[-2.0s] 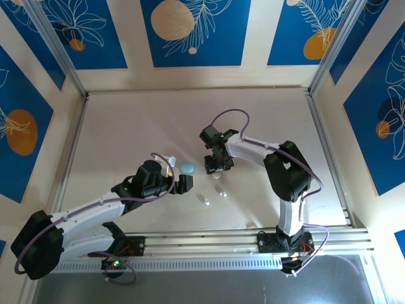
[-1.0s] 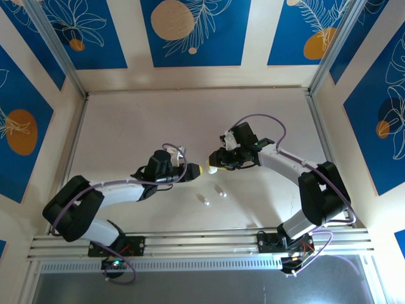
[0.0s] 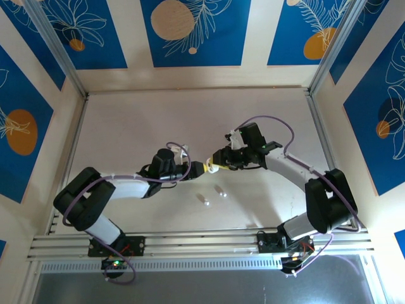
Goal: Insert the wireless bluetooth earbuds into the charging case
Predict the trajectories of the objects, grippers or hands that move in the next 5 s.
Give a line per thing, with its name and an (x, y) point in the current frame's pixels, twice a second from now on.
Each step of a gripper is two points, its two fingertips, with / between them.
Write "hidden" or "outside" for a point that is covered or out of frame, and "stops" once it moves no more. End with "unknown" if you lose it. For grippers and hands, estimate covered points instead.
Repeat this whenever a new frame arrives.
white charging case: (213, 167) (214, 167) (216, 168) (215, 169) (215, 170) (215, 171) (213, 173) (211, 176) stops
robot's left gripper: (200, 169)/(206, 168) (198, 171)/(204, 170) (202, 168)/(210, 167) (203, 170)/(212, 168) (202, 172)/(210, 171) (203, 169)/(205, 169) (208, 173)/(208, 173) (208, 176)/(209, 176) (209, 177)/(210, 176) (211, 176)/(212, 176) (208, 172)/(211, 171)
robot's right gripper: (211, 162)/(216, 164) (214, 163)/(219, 165) (216, 164)/(220, 166) (215, 165)/(219, 167) (216, 165)/(220, 168) (216, 165)/(220, 168) (212, 167)/(215, 170) (208, 170)/(212, 175) (206, 169)/(212, 176) (206, 167)/(216, 175) (213, 167)/(226, 172)

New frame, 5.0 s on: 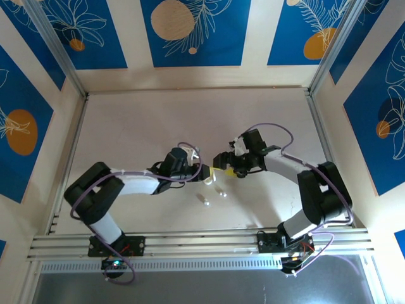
robot's left gripper: (209, 172)/(211, 172) (187, 168)/(204, 169) (178, 172)/(196, 173) (178, 172)/(196, 173) (178, 172)/(196, 173) (180, 175)/(198, 178) (188, 182)/(205, 188) (187, 182)/(205, 187) (185, 181)/(203, 186) (183, 182)/(200, 186) (178, 180)/(196, 184)
robot's right gripper: (213, 167)/(225, 172) (213, 180)/(229, 181) (212, 183)/(229, 180) (216, 181)/(233, 177) (218, 178)/(235, 174) (219, 179)/(235, 177) (226, 186)/(236, 187) (221, 187)/(232, 190) (215, 192)/(226, 194) (209, 196)/(221, 197) (211, 200)/(222, 200)

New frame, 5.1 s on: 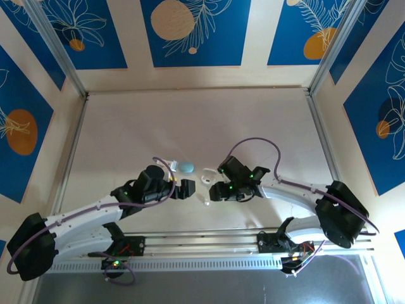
robot's left gripper: (177, 179)/(194, 183) (165, 178)/(182, 178) (163, 179)/(179, 178) (163, 179)/(179, 178) stops
robot's right gripper: (213, 196)/(224, 196) (213, 195)/(222, 188) (213, 196)/(219, 189) (216, 193)/(222, 186) (215, 191)/(221, 185) (215, 190)/(221, 186) (215, 191)/(221, 187) stops

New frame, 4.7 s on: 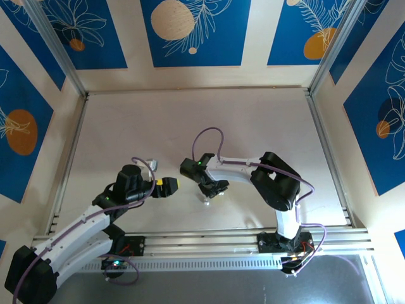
robot's left gripper: (162, 181)/(178, 181) (163, 182)/(178, 182) (164, 181)/(179, 181) (169, 176)/(182, 179) (175, 178)/(189, 182) stops
robot's right gripper: (217, 191)/(222, 188) (217, 192)/(222, 190) (217, 188)/(221, 186) (216, 179)/(219, 178) (214, 174)/(217, 174) (213, 175)/(216, 175) (212, 178)/(215, 177) (212, 178)/(215, 178) (210, 176)/(213, 176) stops

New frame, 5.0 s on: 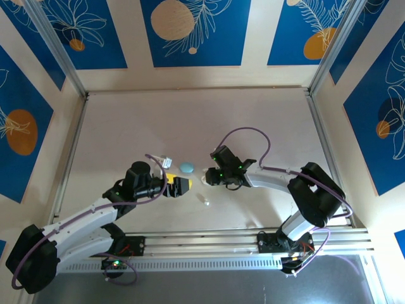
robot's left gripper: (177, 177)/(191, 182) (177, 177)/(191, 182) (176, 178)/(190, 182) (172, 179)/(186, 183) (167, 182)/(182, 187) (165, 185)/(180, 190) stops
robot's right gripper: (209, 178)/(213, 177) (208, 178)/(214, 177) (209, 178)/(215, 177) (208, 181)/(214, 180) (204, 194)/(210, 192) (203, 207)/(211, 204) (200, 210)/(210, 207) (200, 207)/(209, 205) (200, 197)/(209, 197) (205, 196)/(214, 197) (202, 201)/(212, 203)

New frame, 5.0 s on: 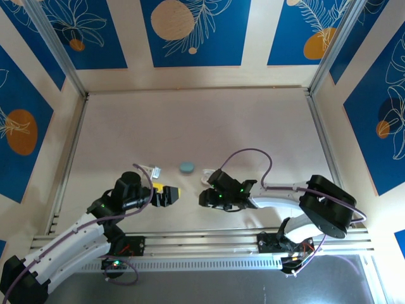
white earbud: hidden hidden hidden hidden (198, 199) (198, 199) (198, 199) (196, 199) (197, 196) (204, 189) hidden
robot's right gripper: (202, 201)/(212, 203) (199, 200)/(209, 202) (196, 199)/(206, 201) (194, 193)/(204, 196) (200, 195)/(209, 198) (200, 195)/(205, 197) (199, 195)/(203, 197) (196, 195)/(200, 196) (197, 194)/(199, 195) (209, 183)/(211, 184) (209, 177)/(211, 177)

